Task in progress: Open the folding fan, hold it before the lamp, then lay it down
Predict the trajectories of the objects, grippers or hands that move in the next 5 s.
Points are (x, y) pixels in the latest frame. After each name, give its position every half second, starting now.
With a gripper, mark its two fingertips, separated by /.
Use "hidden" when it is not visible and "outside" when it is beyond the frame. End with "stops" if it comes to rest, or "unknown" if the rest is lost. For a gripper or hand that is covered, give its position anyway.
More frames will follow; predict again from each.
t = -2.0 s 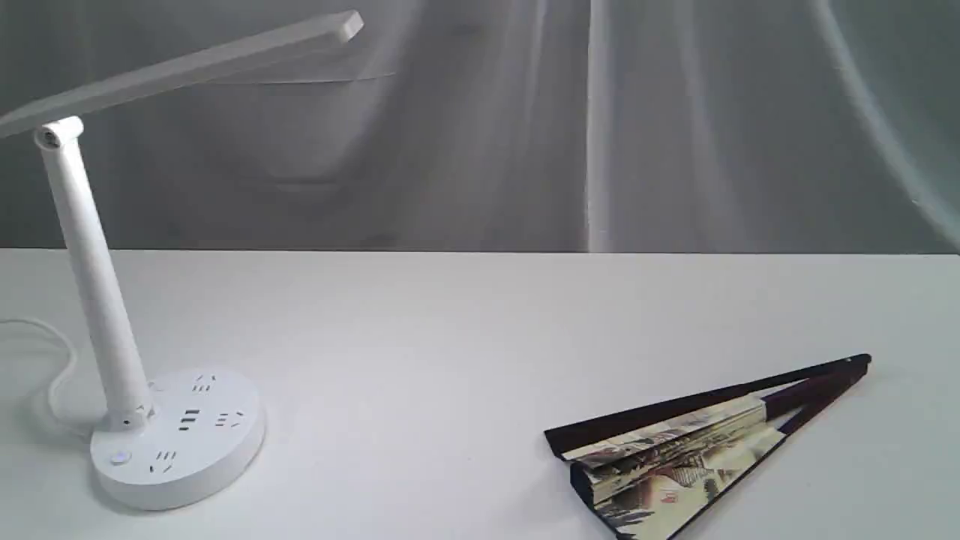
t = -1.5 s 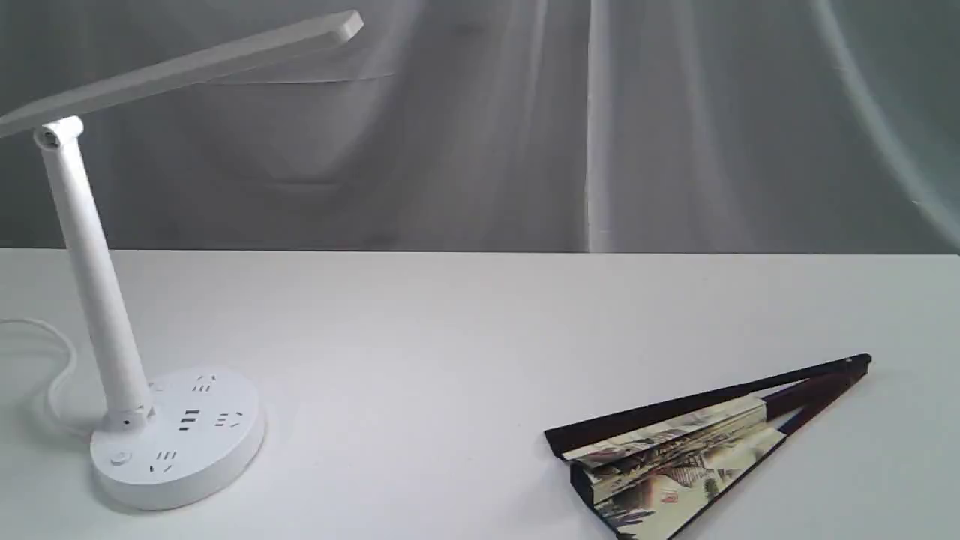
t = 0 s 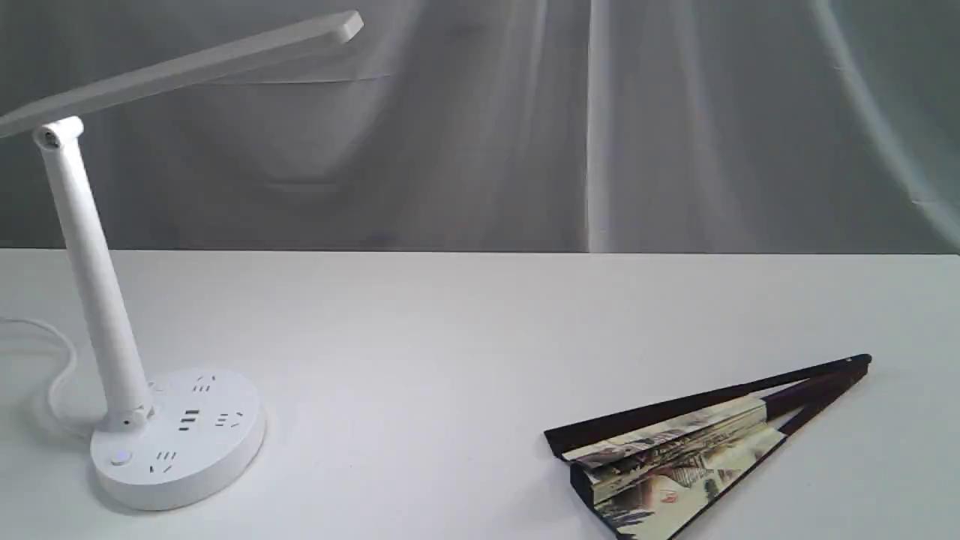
painted folding fan: (694, 444) (694, 444) (694, 444) (694, 444) (694, 444) (694, 444) (694, 444) (697, 449) (701, 455) (711, 465) (682, 447)
robot's left gripper: outside outside outside (134, 499)/(134, 499) (317, 488)/(317, 488) (432, 440)/(432, 440) (449, 434)/(449, 434) (454, 423)/(454, 423) stops
robot's right gripper: outside outside (890, 354)/(946, 357) (819, 342)/(877, 343) (790, 337)/(834, 326) (751, 329)/(784, 313) (723, 338)/(754, 325) (727, 368)/(752, 349) (736, 386)/(759, 366) (743, 403)/(758, 379) (735, 406)/(741, 385)

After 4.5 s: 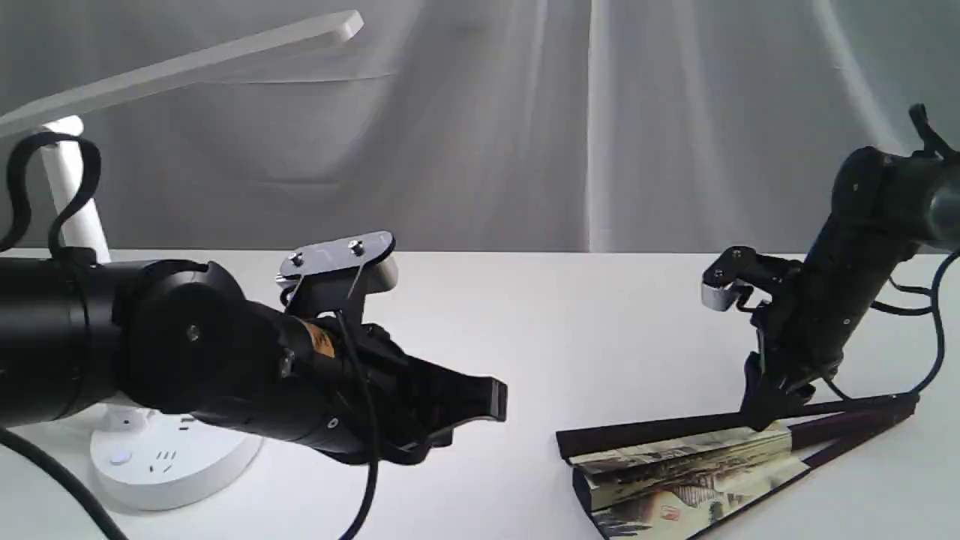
painted folding fan: (711, 465) (682, 447) (653, 429) (624, 411) (604, 421) (588, 429) (588, 429) (588, 429) (585, 429) stops
robot's left gripper: (454, 422)/(454, 422) (454, 422)/(454, 422) (454, 422)/(454, 422) (453, 426)/(454, 426) (456, 427)/(458, 426) (458, 444)/(461, 443) (462, 449)/(465, 449) (463, 445)/(465, 445) stops
robot's right gripper: (743, 403)/(758, 379) (735, 406)/(741, 385) (681, 365)/(692, 362) (655, 376)/(667, 379) (619, 391)/(640, 396) (637, 401)/(661, 405) (644, 409)/(666, 417) (632, 411)/(653, 418) (624, 418)/(648, 425) (610, 423)/(636, 430) (615, 427)/(639, 433)

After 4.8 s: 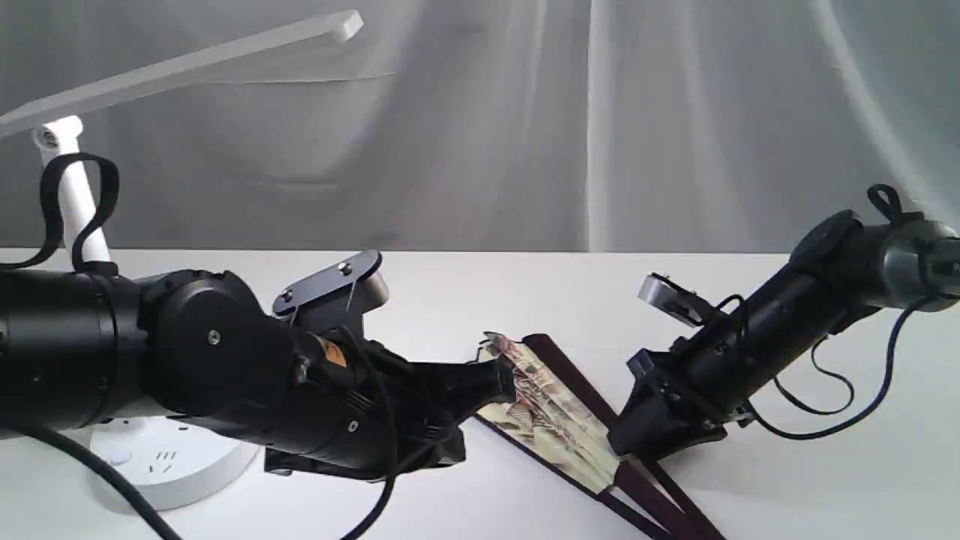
painted folding fan: (582, 429) (578, 429) (600, 407) (614, 376) (590, 353) (566, 330) (499, 326) (499, 326) (499, 326) (505, 322) (507, 320)
robot's left gripper: (464, 439)/(466, 438) (464, 439)/(466, 438) (466, 445)/(472, 443) (440, 433)/(494, 397) (405, 412)/(453, 371) (373, 386)/(407, 339) (403, 431)/(443, 374) (453, 411)/(494, 361) (455, 388)/(490, 333) (501, 371)/(524, 328) (514, 345)/(521, 333)
robot's right gripper: (612, 426)/(639, 432) (623, 429)/(632, 432) (631, 383)/(640, 385) (641, 354)/(645, 357) (613, 314)/(616, 319) (595, 308)/(597, 313) (539, 301)/(541, 306) stops

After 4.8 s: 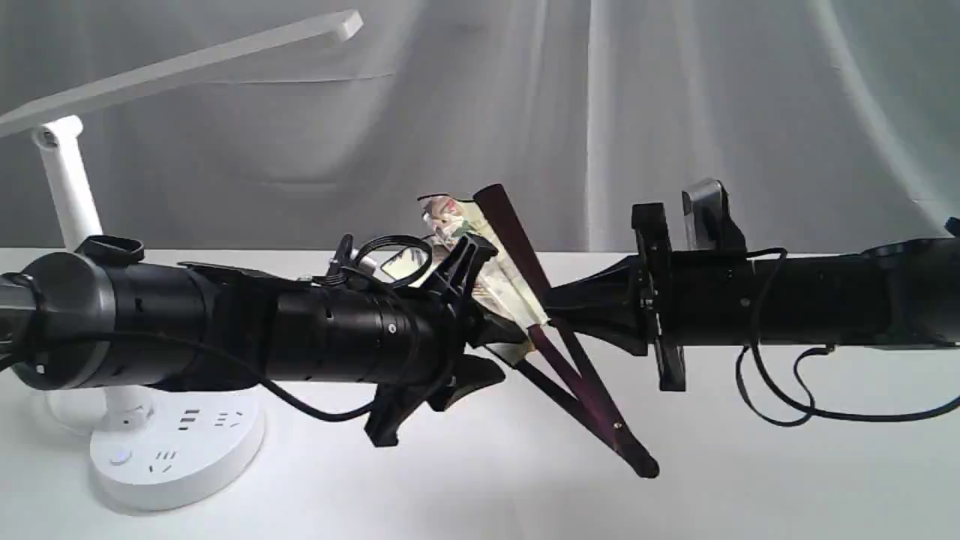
painted folding fan: (510, 320) (503, 320) (489, 316) (474, 311) (496, 310) (542, 312) (574, 316) (556, 316) (563, 269) stops
robot's left gripper: (507, 358)/(527, 322) (514, 345)/(522, 333) (482, 353)/(490, 342) (438, 371)/(442, 365) (453, 400)/(457, 393) (475, 424)/(475, 424) (482, 489)/(508, 447) (518, 450)/(550, 399) (497, 412)/(522, 357) (479, 363)/(502, 308) (484, 364)/(506, 308)
robot's right gripper: (539, 293)/(541, 299) (539, 304)/(541, 310) (536, 308)/(538, 314) (551, 299)/(553, 305) (638, 271)/(640, 277) (698, 267)/(699, 273) (688, 257)/(689, 263) (675, 246)/(676, 253) (682, 209)/(683, 216) stops

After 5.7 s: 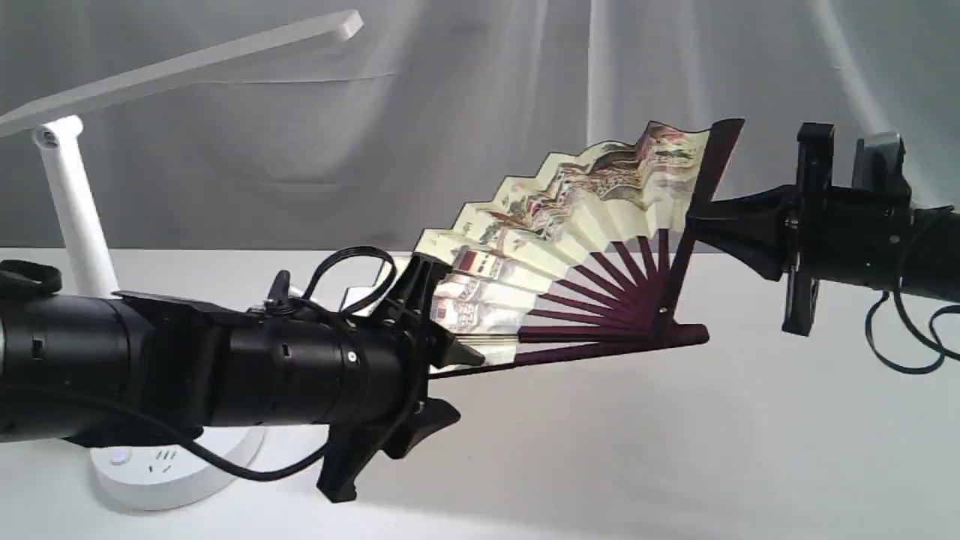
painted folding fan: (561, 264) (558, 256) (556, 248) (553, 245) (530, 241) (508, 237) (501, 245) (504, 254) (533, 259) (593, 266) (622, 266)
robot's left gripper: (457, 398)/(480, 343) (443, 379)/(466, 325) (456, 333)/(466, 308) (462, 326)/(468, 308) (438, 312)/(443, 299) (428, 291)/(430, 284) (425, 339)/(427, 332) (459, 367)/(462, 360) (451, 355)/(454, 348) (442, 338)/(444, 333) (405, 335)/(406, 334)
robot's right gripper: (683, 204)/(683, 211) (683, 204)/(683, 211) (684, 202)/(684, 209) (683, 204)/(683, 211) (680, 205)/(681, 212) (681, 204)/(681, 211) (676, 213)/(676, 220) (679, 215)/(679, 222) (713, 211)/(713, 218) (725, 205)/(725, 213) (764, 195)/(763, 202)

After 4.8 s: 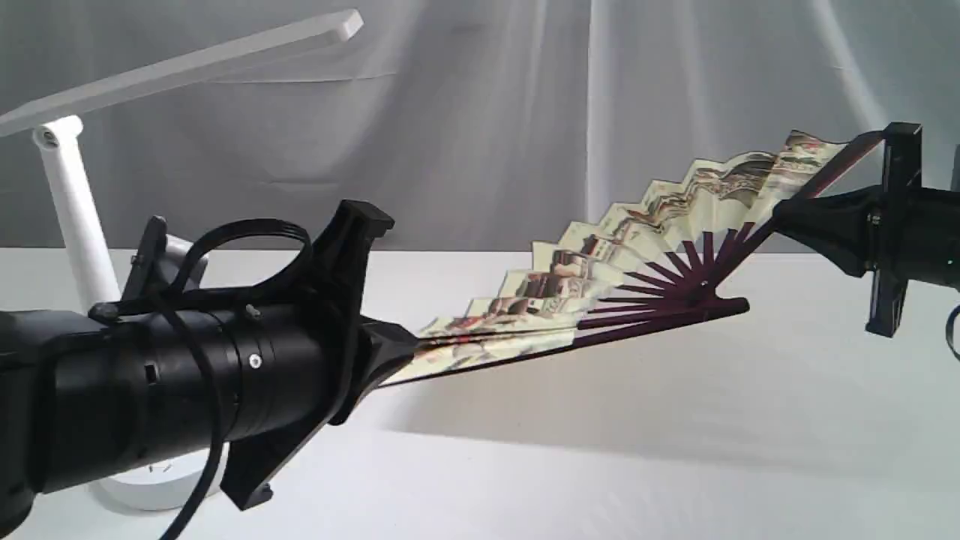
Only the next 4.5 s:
painted folding fan: (629, 270) (613, 261) (618, 228) (618, 200) (591, 198) (575, 191) (566, 185) (542, 187) (533, 195) (507, 194)
robot's left gripper: (409, 334)/(409, 334) (416, 349)/(423, 335) (424, 458)/(468, 364) (439, 359)/(467, 264) (456, 345)/(479, 251) (461, 290)/(466, 268) (463, 284)/(468, 263) (421, 281)/(423, 270) (419, 307)/(422, 295) (398, 292)/(401, 280)
robot's right gripper: (769, 199)/(769, 206) (758, 195)/(758, 202) (761, 154)/(760, 161) (749, 132)/(749, 140) (728, 134)/(728, 142) (715, 140)/(714, 148) (715, 140)/(714, 148) (704, 146)/(704, 154) (699, 153)/(699, 161) (685, 152)/(686, 159)

